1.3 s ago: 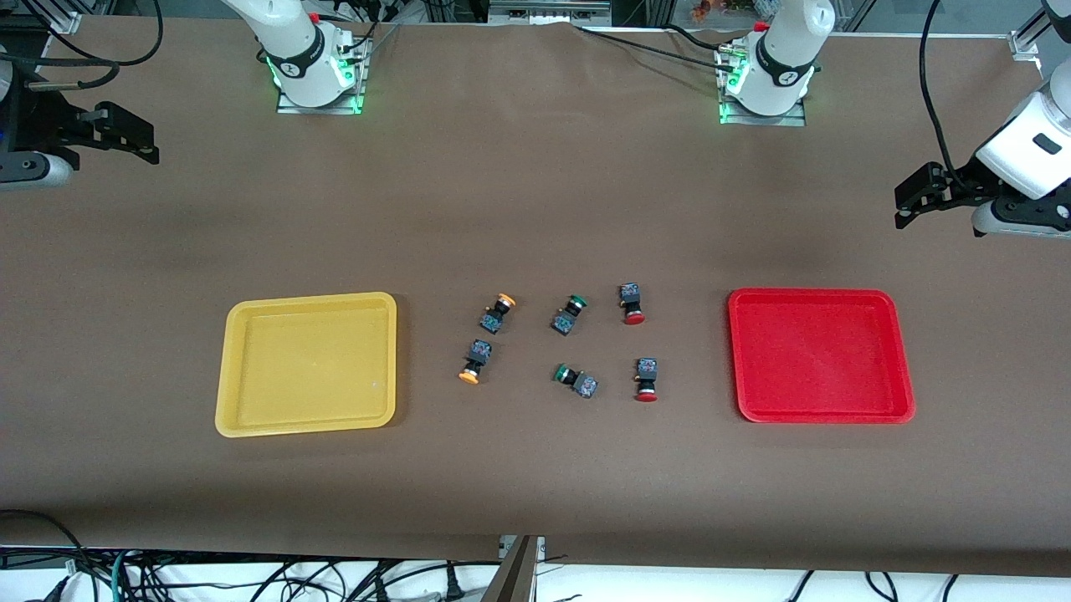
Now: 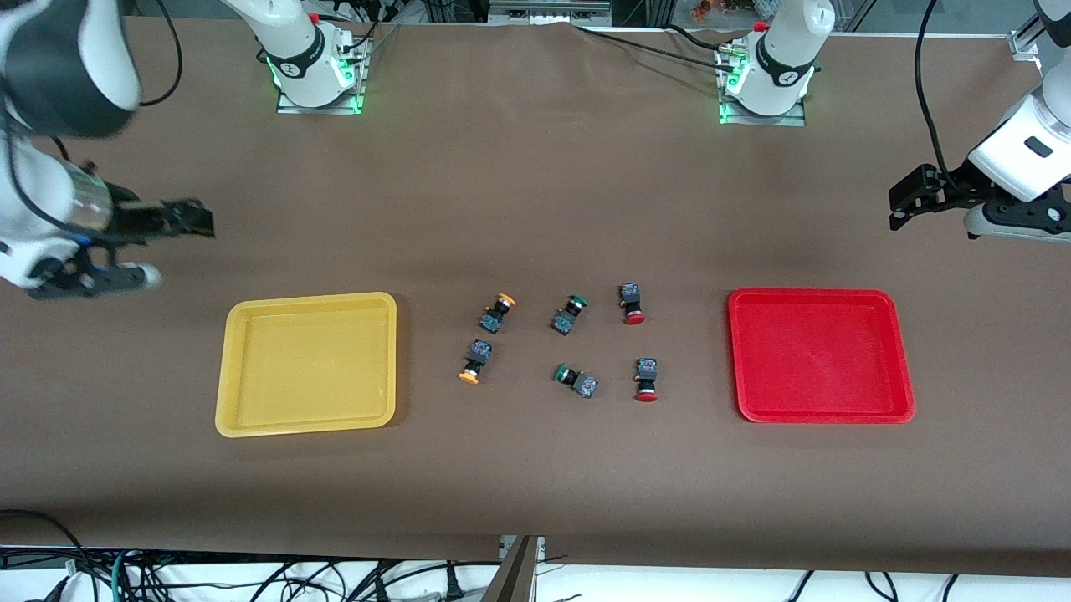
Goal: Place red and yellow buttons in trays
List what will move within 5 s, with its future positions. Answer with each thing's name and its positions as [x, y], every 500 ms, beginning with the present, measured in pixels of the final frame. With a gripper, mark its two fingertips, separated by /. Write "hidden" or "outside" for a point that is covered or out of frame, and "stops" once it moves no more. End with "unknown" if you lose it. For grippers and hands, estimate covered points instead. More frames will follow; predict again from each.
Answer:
yellow push button: [497, 313] [497, 313] [496, 313] [492, 313] [487, 314] [434, 319] [329, 330] [278, 336] hidden [278, 339] [278, 339]
robot's left gripper: [893, 224]/[964, 232] [874, 236]/[941, 245] [787, 279]/[845, 293] [698, 359]/[748, 373] [637, 375]/[684, 375] [617, 371]/[662, 372] [627, 375]/[653, 376] [660, 377]/[680, 380] [755, 356]/[777, 362] [773, 359]/[793, 367] [763, 354]/[798, 368]
robot's right gripper: [149, 241]/[211, 234] [301, 303]/[354, 309] [423, 314]/[465, 333] [468, 315]/[505, 336] [481, 322]/[498, 331] [394, 335]/[414, 340] [290, 344]/[310, 346] [261, 349]/[280, 351] [283, 346]/[329, 347] [403, 327]/[448, 340] [460, 340]/[502, 352]

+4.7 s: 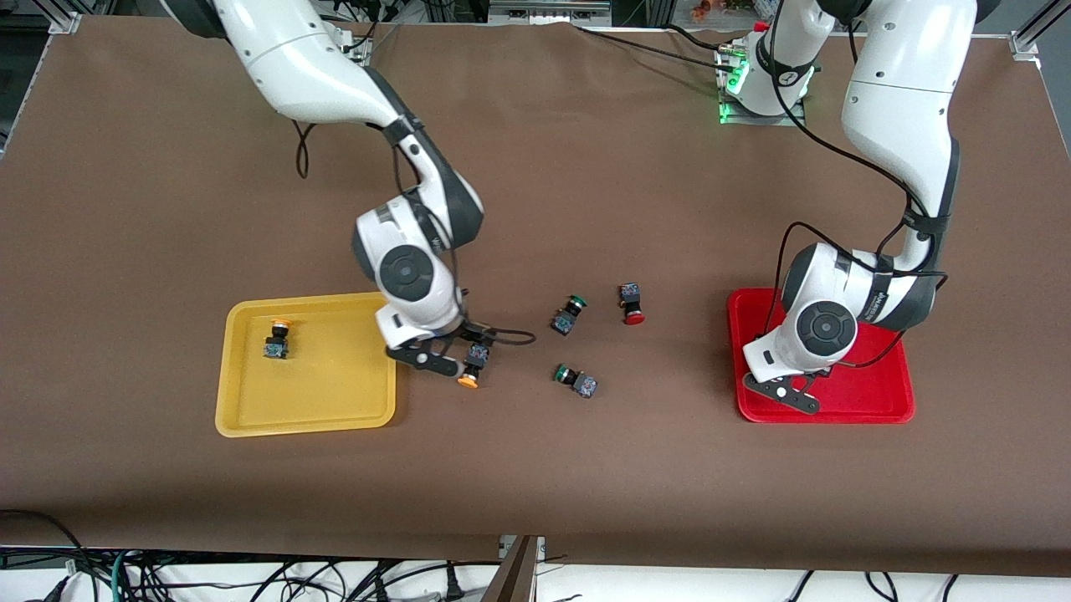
yellow push button: [474, 365] [474, 365] [474, 365] hidden [330, 353] stops
robot's left gripper: [772, 357]/[792, 365] [744, 352]/[788, 368] [654, 328]/[700, 333] [617, 302]/[661, 303] [606, 292]/[644, 293] [624, 301]/[642, 302] [701, 304]/[721, 308] [809, 320]/[830, 331] [838, 337]/[857, 348] [835, 337]/[875, 361] [847, 308]/[899, 337]
robot's right gripper: [436, 328]/[479, 342] [460, 345]/[501, 357] [463, 354]/[487, 361] [385, 351]/[405, 355] [320, 346]/[340, 346] [286, 335]/[333, 335] [186, 294]/[243, 289] [120, 207]/[187, 201] [70, 150]/[145, 144] [84, 153]/[157, 147] [85, 155]/[158, 149]

